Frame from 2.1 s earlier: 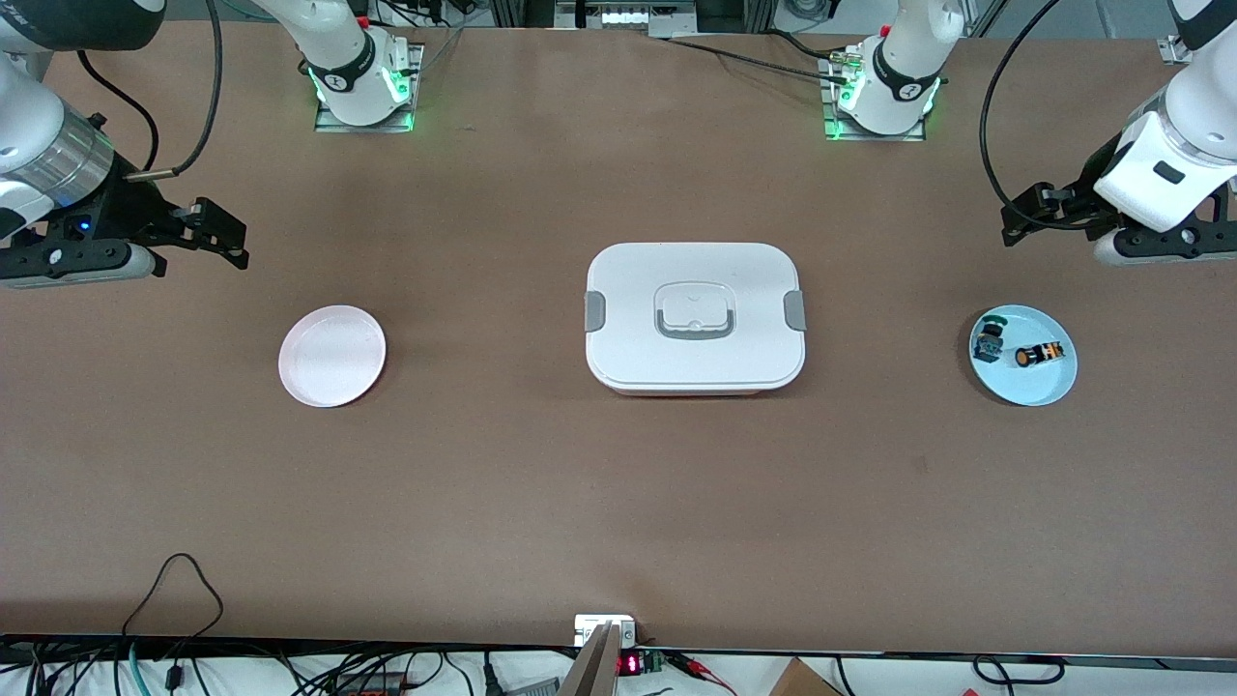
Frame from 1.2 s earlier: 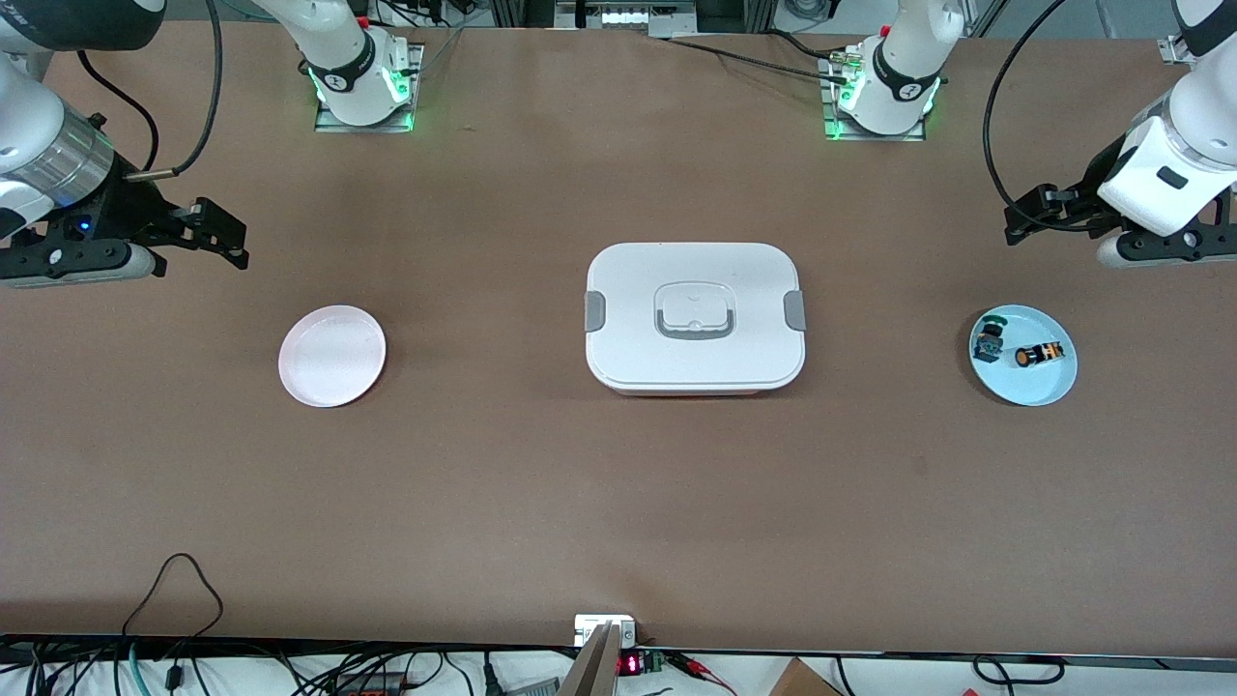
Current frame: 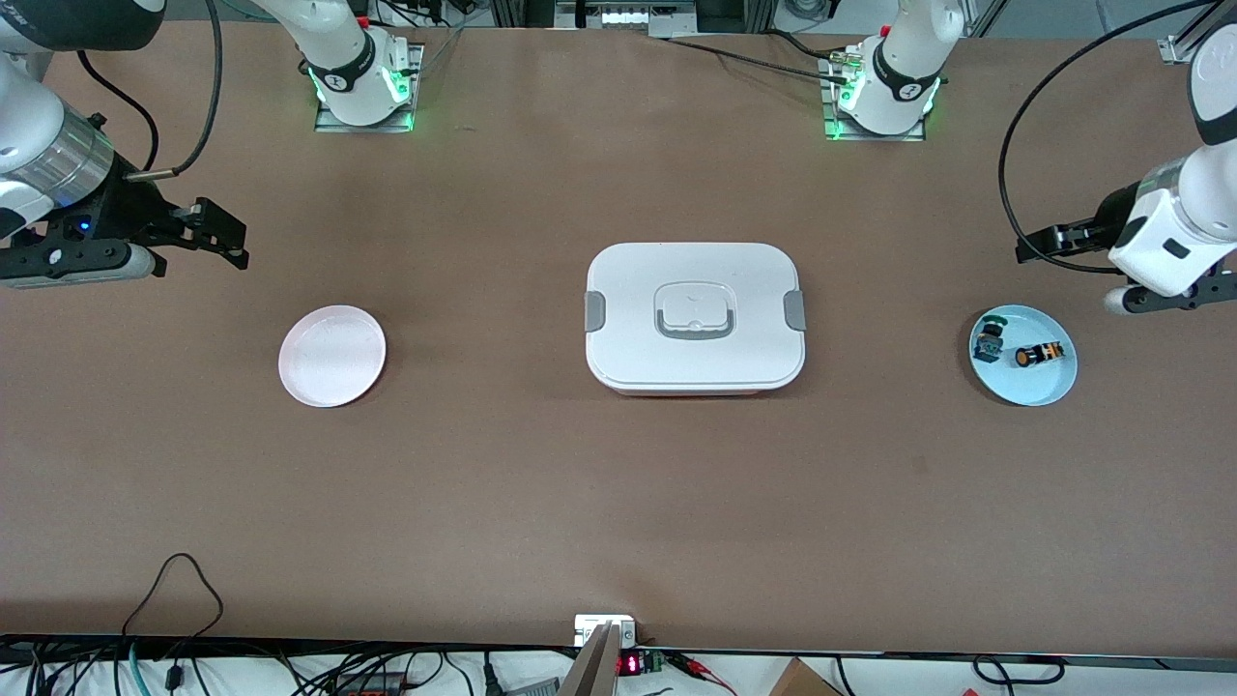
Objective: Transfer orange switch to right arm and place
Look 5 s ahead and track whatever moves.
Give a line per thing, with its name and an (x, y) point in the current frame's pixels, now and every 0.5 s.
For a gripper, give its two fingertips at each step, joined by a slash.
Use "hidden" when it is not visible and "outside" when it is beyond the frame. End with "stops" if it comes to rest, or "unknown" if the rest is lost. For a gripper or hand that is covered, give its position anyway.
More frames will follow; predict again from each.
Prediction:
orange and black switch: (1040, 354) (1040, 354) (1040, 354) (1038, 353) (1036, 352) (1033, 351) (1022, 329) (1010, 308) (995, 288) (926, 280) (856, 273)
robot's left gripper: (1021, 254)/(1090, 244) (1062, 288)/(1130, 279) (1057, 351)/(1113, 347) (1033, 349)/(1082, 346) (1020, 349)/(1067, 345) (1008, 352)/(1048, 348) (1019, 359)/(1054, 356) (1026, 334)/(1061, 337) (983, 271)/(1012, 283) (912, 248)/(926, 274) (861, 236)/(855, 282)
robot's right gripper: (165, 268)/(241, 262) (165, 268)/(240, 262) (165, 268)/(240, 262) (165, 268)/(240, 262) (165, 268)/(240, 262) (165, 268)/(240, 262) (165, 268)/(241, 262) (165, 268)/(240, 262) (163, 268)/(239, 262) (154, 268)/(230, 264) (118, 265)/(195, 263)

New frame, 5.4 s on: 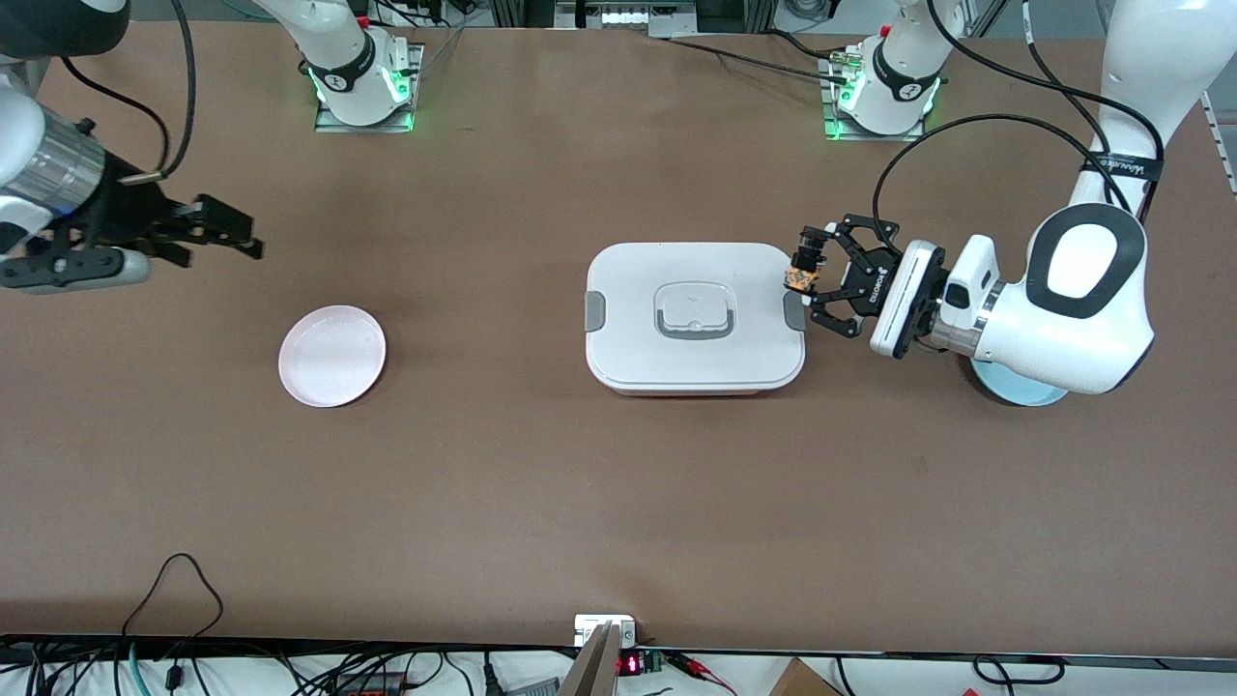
orange and black switch: (802, 267) (728, 253) (654, 239) (634, 236) (634, 236) (634, 236) (634, 236) (634, 236) (634, 236) (628, 234) (622, 233)
robot's left gripper: (804, 230)/(788, 280) (699, 230)/(689, 284) (629, 206)/(624, 260) (620, 209)/(619, 263) (621, 209)/(620, 263) (621, 209)/(620, 263) (621, 209)/(620, 263) (621, 209)/(621, 263) (621, 208)/(621, 262) (621, 208)/(620, 262) (625, 196)/(624, 267)
robot's right gripper: (189, 258)/(256, 251) (336, 255)/(369, 230) (472, 274)/(475, 248) (589, 271)/(591, 250) (619, 263)/(621, 249) (643, 258)/(645, 248) (646, 253)/(648, 247) stops

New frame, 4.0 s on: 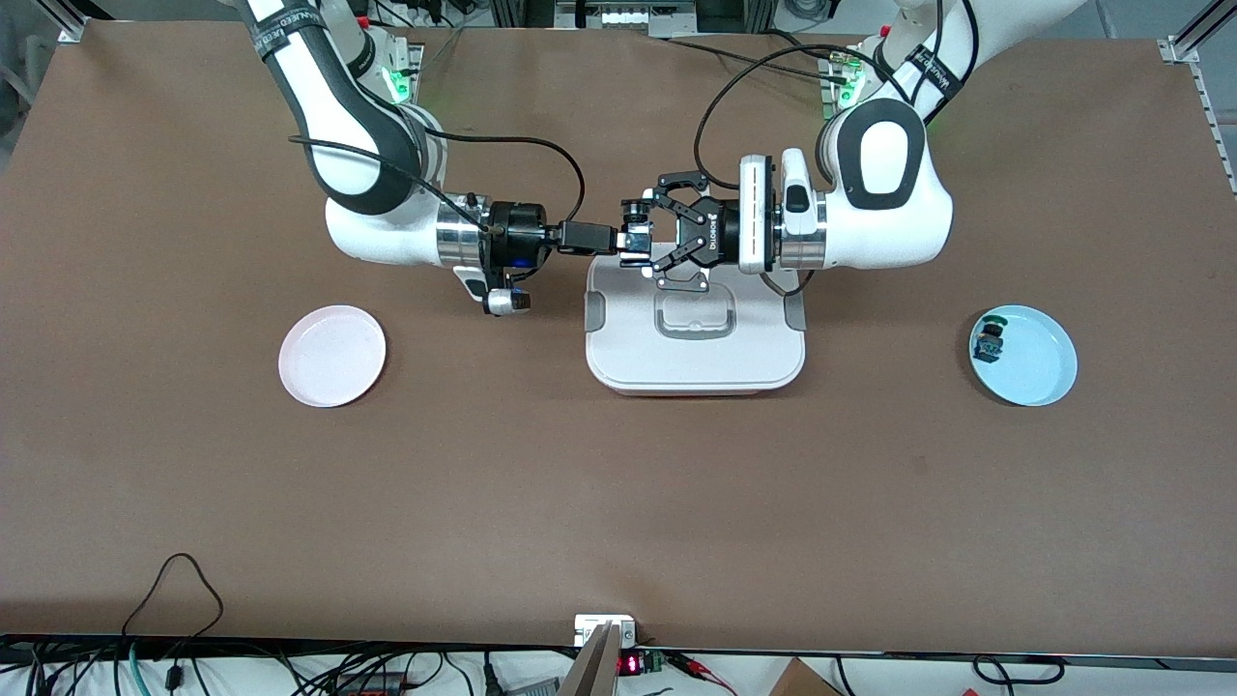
orange and black switch: (634, 236) (628, 234) (622, 232) (535, 237) (422, 244) (315, 252) (239, 268) (273, 289) (306, 311) (329, 331) (342, 344)
robot's left gripper: (621, 208)/(620, 262) (622, 207)/(621, 262) (625, 196)/(624, 267) (664, 186)/(656, 259) (761, 167)/(739, 239) (871, 163)/(859, 234) (947, 169)/(959, 239) (973, 197)/(1019, 253) (1019, 269)/(1093, 286) (1014, 237)/(1090, 245) (1023, 246)/(1098, 253)
robot's right gripper: (653, 243)/(654, 241) (653, 243)/(654, 241) (644, 248)/(645, 246) (558, 261)/(557, 257) (442, 252)/(437, 247) (329, 267)/(338, 258) (228, 286)/(250, 279) (263, 302)/(285, 297) (295, 326)/(316, 323) (315, 348)/(334, 345) (330, 360)/(347, 357)

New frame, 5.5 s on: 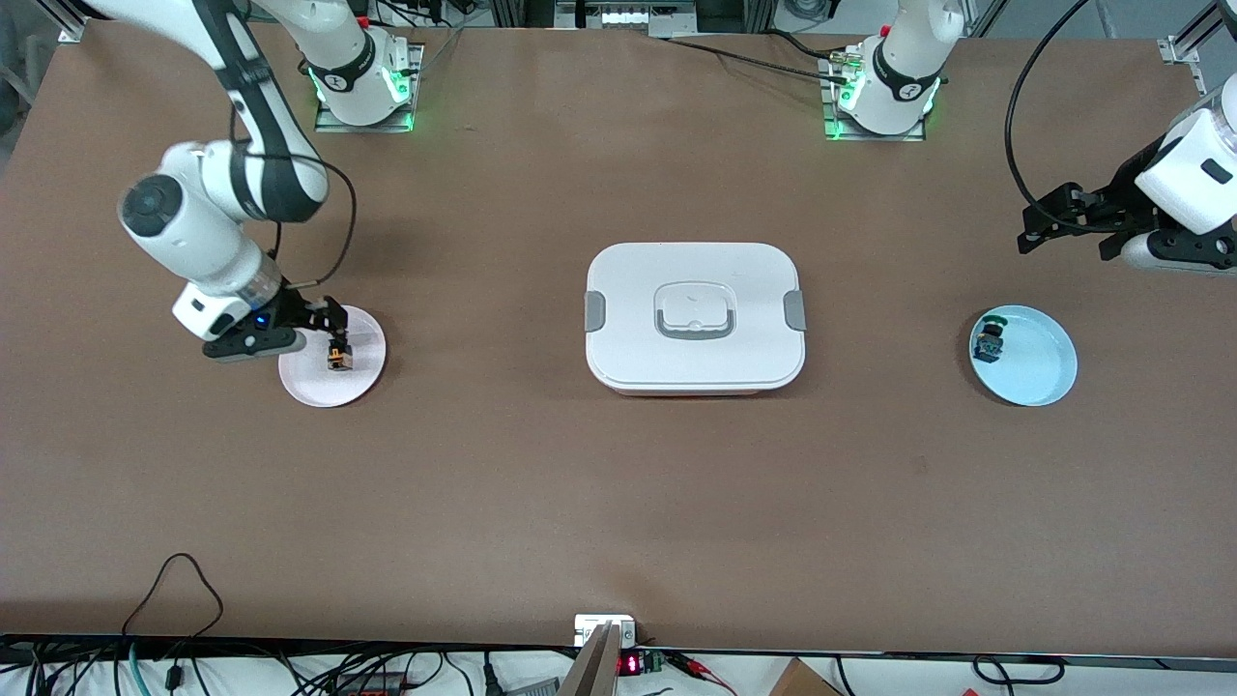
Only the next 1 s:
robot's right gripper: (291, 344)/(338, 337) (195, 260)/(262, 247) (131, 219)/(209, 204)

